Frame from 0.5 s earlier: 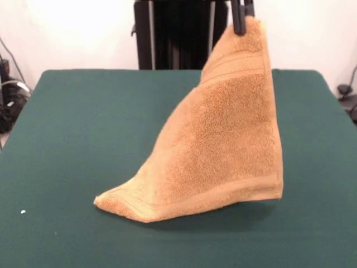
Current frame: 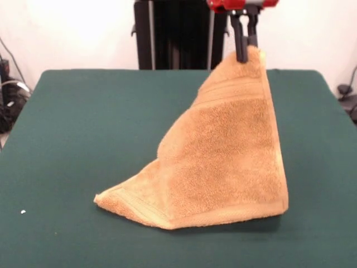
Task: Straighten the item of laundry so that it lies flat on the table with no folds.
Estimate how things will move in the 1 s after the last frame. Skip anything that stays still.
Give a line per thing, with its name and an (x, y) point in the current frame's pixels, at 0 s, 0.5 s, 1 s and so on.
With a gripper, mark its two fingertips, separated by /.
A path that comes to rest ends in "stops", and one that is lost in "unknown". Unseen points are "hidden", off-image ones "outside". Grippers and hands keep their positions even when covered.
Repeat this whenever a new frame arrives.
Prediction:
orange towel: (216, 159) (211, 169) (208, 169)
gripper: (248, 61)/(248, 61) (243, 84)/(243, 84) (234, 90)/(233, 90)

